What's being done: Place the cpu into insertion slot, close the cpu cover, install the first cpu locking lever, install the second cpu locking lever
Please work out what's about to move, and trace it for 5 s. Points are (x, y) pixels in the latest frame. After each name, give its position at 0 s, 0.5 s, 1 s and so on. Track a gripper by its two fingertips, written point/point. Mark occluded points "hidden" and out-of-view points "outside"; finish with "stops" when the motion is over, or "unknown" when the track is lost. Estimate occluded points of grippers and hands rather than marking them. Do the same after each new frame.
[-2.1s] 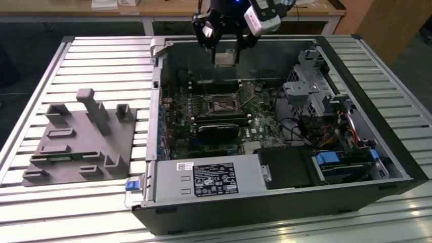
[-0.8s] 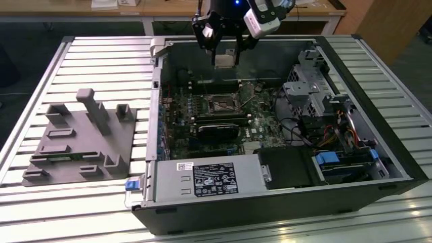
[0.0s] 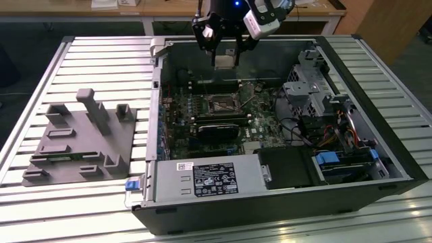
silver CPU chip: (224, 62) (224, 63) (224, 63) (224, 64) (224, 65) (224, 66) (224, 67) (224, 68) (224, 69) (224, 70) (224, 72)
gripper: (234, 68)/(215, 69) (234, 69)/(215, 69) (234, 70)/(215, 70) (234, 70)/(215, 70) (233, 71)/(215, 71) (233, 72)/(215, 72) (233, 73)/(215, 73) (233, 73)/(215, 74) (233, 74)/(215, 75) stops

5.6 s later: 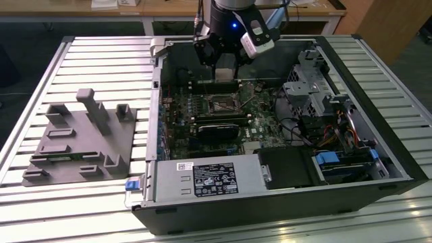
silver CPU chip: (224, 75) (224, 77) (224, 79) (224, 81) (225, 83) (225, 84) stops
gripper: (233, 80)/(215, 81) (233, 82)/(215, 83) (232, 84)/(215, 84) (233, 85)/(215, 86) (233, 87)/(216, 87) (233, 89)/(216, 89) (234, 90)/(217, 90) stops

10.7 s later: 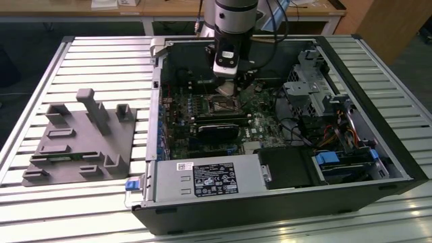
gripper: (236, 98)/(223, 89) (236, 98)/(223, 89) (235, 99)/(224, 89) (235, 100)/(225, 89) (234, 100)/(226, 89) (234, 101)/(227, 90) (233, 102)/(228, 90) (233, 103)/(228, 91) stops

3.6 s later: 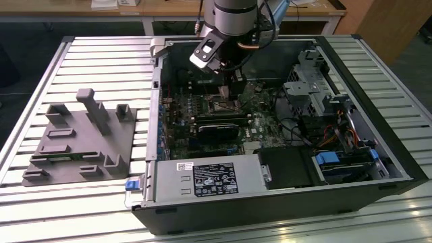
silver CPU chip: (227, 91) (226, 92) (226, 93) (226, 94) (225, 95) (225, 95) (224, 96) (224, 97) (224, 99) stops
gripper: (233, 103)/(228, 91) (232, 104)/(229, 92) (231, 105)/(228, 92) (231, 106)/(228, 93) (230, 106)/(227, 94) (229, 106)/(226, 94) (228, 106)/(226, 94) (228, 107)/(225, 95) (227, 109)/(225, 97) stops

